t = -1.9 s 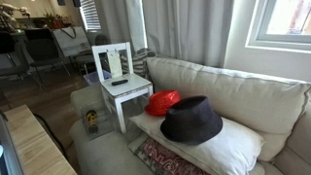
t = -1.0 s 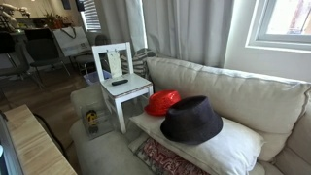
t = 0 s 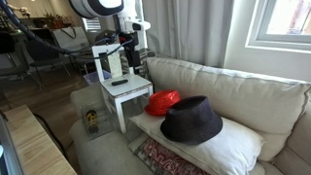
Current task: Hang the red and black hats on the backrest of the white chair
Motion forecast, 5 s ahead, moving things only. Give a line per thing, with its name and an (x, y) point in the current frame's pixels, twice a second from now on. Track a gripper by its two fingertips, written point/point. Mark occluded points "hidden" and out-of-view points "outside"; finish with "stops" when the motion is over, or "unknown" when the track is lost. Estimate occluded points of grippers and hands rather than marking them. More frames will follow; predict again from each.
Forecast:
red sequined hat: (162, 103) (162, 103) (162, 103) (162, 103) (163, 103) (166, 97) (163, 81) (159, 61) (153, 48) (140, 40) (132, 39)
gripper: (137, 74)/(131, 67) (140, 76)/(134, 69) (149, 89)/(144, 82) (159, 99)/(155, 91) (163, 105)/(161, 99) (164, 98)/(164, 97) (165, 74)/(165, 74) (154, 53)/(154, 53) (152, 47)/(152, 46) (138, 35)/(138, 35) (131, 36)/(131, 36)

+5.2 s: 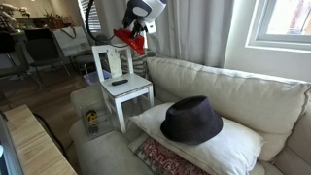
red sequined hat: (130, 40) (128, 44) (125, 47) (126, 50) (129, 53) stops
gripper: (130, 38)/(130, 38) (126, 43)/(126, 42) (124, 46)/(124, 44) (127, 48)/(128, 40) (144, 49)/(142, 40) (164, 48)/(158, 41) (165, 59)/(158, 53) (164, 62)/(156, 56) (169, 75)/(159, 70) (179, 96)/(164, 89) (190, 106)/(174, 97)

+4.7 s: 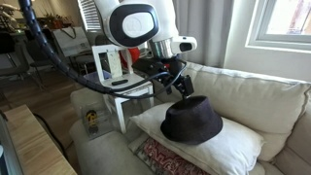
black fedora hat: (191, 121) (191, 121) (191, 122) (192, 122) (192, 121) (189, 109) (165, 81) (131, 54) (118, 47) (102, 39) (90, 37)
gripper: (186, 102)/(170, 94) (189, 106)/(174, 98) (193, 114)/(179, 106) (201, 119)/(185, 109) (193, 117)/(186, 112) (186, 100)/(185, 100) (161, 70)/(159, 69) (125, 41)/(124, 41) (115, 36)/(114, 35) (97, 26)/(95, 26) (84, 26)/(83, 26)

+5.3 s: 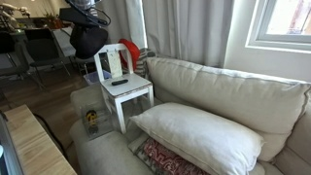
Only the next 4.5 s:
black fedora hat: (89, 41) (90, 43) (96, 51) (101, 56) (101, 59) stops
gripper: (85, 32)/(83, 31) (86, 34)/(85, 34) (92, 43)/(91, 43) (97, 50)/(96, 49) (97, 57)/(96, 56) (102, 60)/(92, 59) (103, 58)/(88, 56) (97, 48)/(80, 47) (94, 27)/(74, 26) (91, 10)/(68, 7)

